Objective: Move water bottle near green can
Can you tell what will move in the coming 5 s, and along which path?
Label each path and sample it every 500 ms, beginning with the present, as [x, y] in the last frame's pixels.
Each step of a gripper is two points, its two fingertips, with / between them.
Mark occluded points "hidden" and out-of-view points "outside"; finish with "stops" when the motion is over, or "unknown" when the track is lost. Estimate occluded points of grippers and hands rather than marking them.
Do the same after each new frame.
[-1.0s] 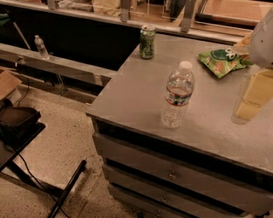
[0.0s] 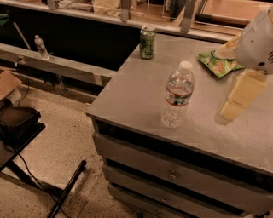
clear plastic water bottle: [178, 95] [178, 95] [178, 95] [177, 99] [175, 101] [172, 94] [163, 74] [157, 47] [160, 30] [169, 22] [170, 26]
robot gripper with yellow fingers: [220, 122]/[215, 54] [194, 120]/[190, 62] [179, 115]/[178, 70] [174, 104]/[175, 77] [171, 101]/[173, 80] [166, 94]/[169, 73] [156, 74]/[159, 54] [148, 45]/[152, 26] [151, 23]/[156, 6] [158, 13]/[165, 0] [158, 16]/[168, 6]

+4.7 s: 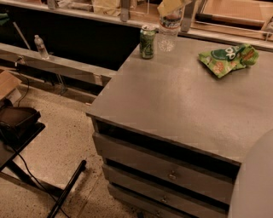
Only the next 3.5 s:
clear plastic water bottle: [171, 20] [169, 28] [167, 36] [165, 42] stops
robot gripper with yellow fingers: [160, 11]/[167, 0] [158, 18]/[169, 8] [156, 27]/[168, 17] [152, 33]/[168, 24] [148, 35]/[171, 25] [143, 37]/[175, 26] [144, 29]/[177, 23] outside

